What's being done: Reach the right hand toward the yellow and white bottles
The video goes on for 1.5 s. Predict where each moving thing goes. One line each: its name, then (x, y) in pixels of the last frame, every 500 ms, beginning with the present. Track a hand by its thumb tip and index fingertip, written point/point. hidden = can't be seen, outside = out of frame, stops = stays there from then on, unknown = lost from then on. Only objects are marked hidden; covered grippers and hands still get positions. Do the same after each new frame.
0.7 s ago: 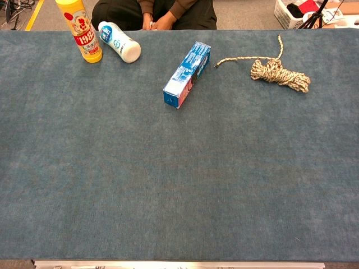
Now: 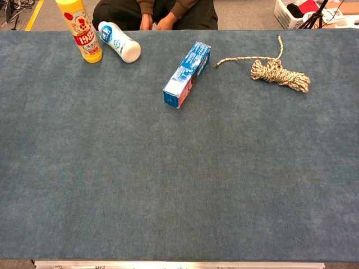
white and black robot hand: outside (25, 95)/(48, 52) (76, 109)/(112, 68) (83, 108)/(118, 66)
human hand on the left: (151, 26)/(146, 31) (114, 22)/(119, 27) (154, 27)/(149, 32) (153, 27)/(144, 31)

